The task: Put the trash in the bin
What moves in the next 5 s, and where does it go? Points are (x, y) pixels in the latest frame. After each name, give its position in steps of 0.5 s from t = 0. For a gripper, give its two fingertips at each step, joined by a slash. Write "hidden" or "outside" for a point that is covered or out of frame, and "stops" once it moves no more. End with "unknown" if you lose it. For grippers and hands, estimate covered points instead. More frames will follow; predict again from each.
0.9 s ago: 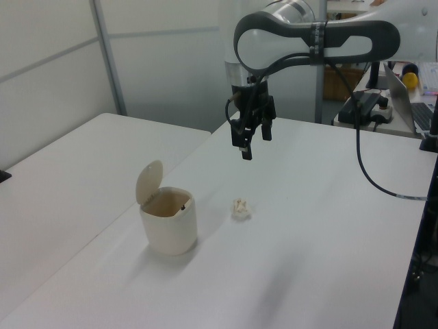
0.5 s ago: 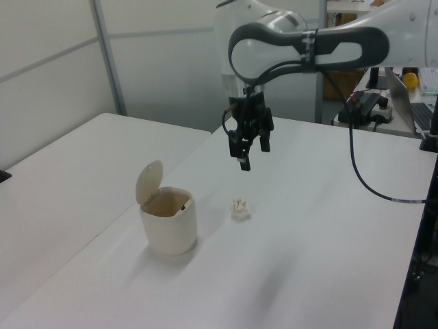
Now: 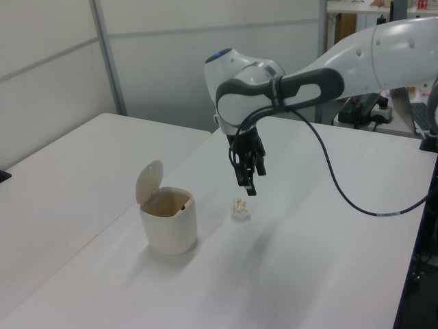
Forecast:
crumpled white paper ball: (240, 208) (240, 208) (240, 208) (240, 208) (230, 187) (200, 178) (181, 177) hidden hidden hidden hidden
gripper: (263, 176)/(254, 194) (258, 190)/(249, 209) (248, 195)/(236, 214) (246, 205)/(238, 217) (235, 188)/(231, 194) (203, 179)/(199, 185) (182, 177)/(178, 183) (173, 185)/(166, 195) (182, 183)/(163, 200) (229, 165)/(210, 184) (261, 136)/(240, 153)

